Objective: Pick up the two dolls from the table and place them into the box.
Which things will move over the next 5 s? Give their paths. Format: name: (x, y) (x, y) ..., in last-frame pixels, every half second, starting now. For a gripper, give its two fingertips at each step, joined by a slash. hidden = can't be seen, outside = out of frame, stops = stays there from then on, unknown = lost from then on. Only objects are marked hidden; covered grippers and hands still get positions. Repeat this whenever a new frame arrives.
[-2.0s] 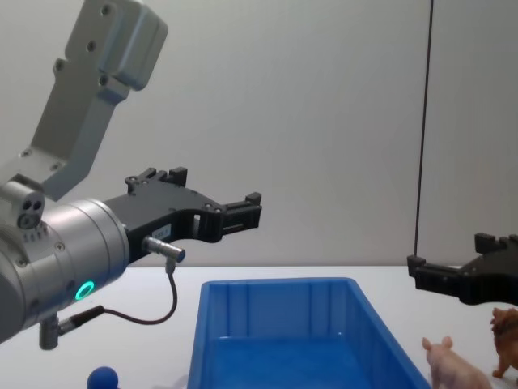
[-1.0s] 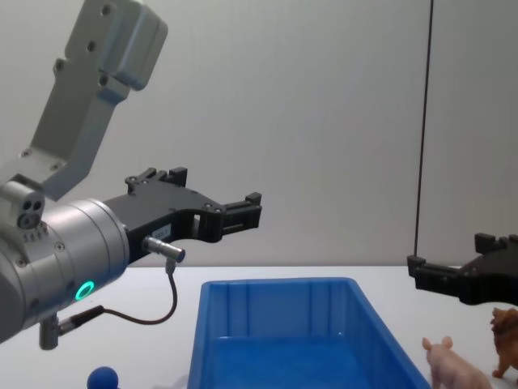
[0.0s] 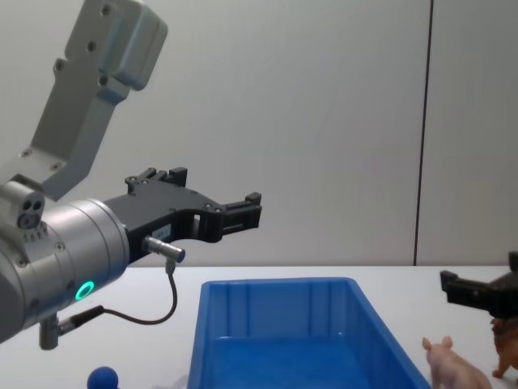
brown toy lion: (510, 345) (510, 345) (510, 345) (510, 345) (507, 326) (471, 292) (389, 274) (336, 342) (284, 380) (274, 387) (274, 387)
right gripper: (447, 278)/(516, 258) (470, 314)/(516, 294) (493, 349)/(516, 331) (507, 361)/(516, 349) (512, 339)/(516, 331) (467, 301)/(496, 292) (387, 282)/(415, 272) (330, 272)/(362, 261) (320, 274)/(375, 255) (349, 262)/(412, 243) (398, 272)/(466, 253)

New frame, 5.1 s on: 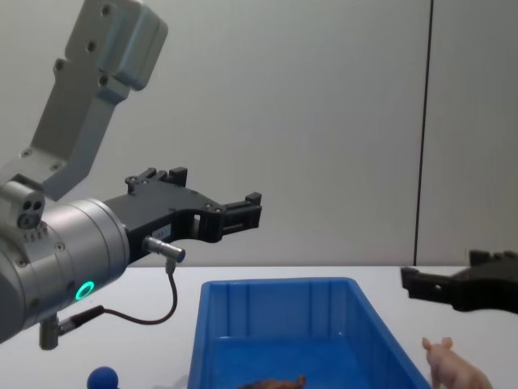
pink toy pig: (456, 372) (456, 372) (456, 372) (448, 347) (439, 315) (420, 285) (352, 284) (271, 366) stops
left gripper: (180, 173)/(255, 199) (180, 173)/(255, 199) (180, 173)/(255, 199) (180, 173)/(255, 199) (180, 173)/(255, 199) (180, 173)/(255, 199) (180, 173)/(255, 199) (180, 173)/(255, 199) (178, 174)/(253, 200) (168, 178)/(243, 204) (129, 212)/(206, 235)
right gripper: (408, 275)/(478, 257) (425, 316)/(493, 299) (418, 361)/(479, 343) (418, 343)/(468, 327) (420, 309)/(459, 296) (410, 277)/(439, 266) (357, 257)/(390, 246) (344, 265)/(400, 248) (389, 274)/(456, 259) (426, 282)/(496, 268) (435, 284)/(505, 271)

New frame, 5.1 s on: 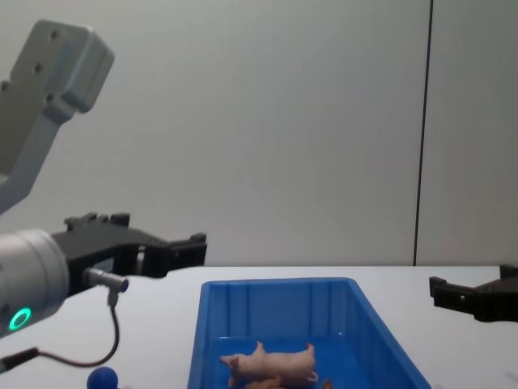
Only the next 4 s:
rounded blue toy: (103, 383) (103, 383) (103, 383) (103, 383) (102, 383) (106, 365) (130, 308) (186, 296) (244, 363)
left gripper: (121, 219)/(199, 241) (100, 265)/(177, 285) (82, 310)/(159, 328) (77, 346)/(145, 362) (83, 367)/(132, 377) (91, 351)/(125, 356) (117, 287)/(146, 290) (168, 224)/(200, 229) (219, 186)/(257, 196)

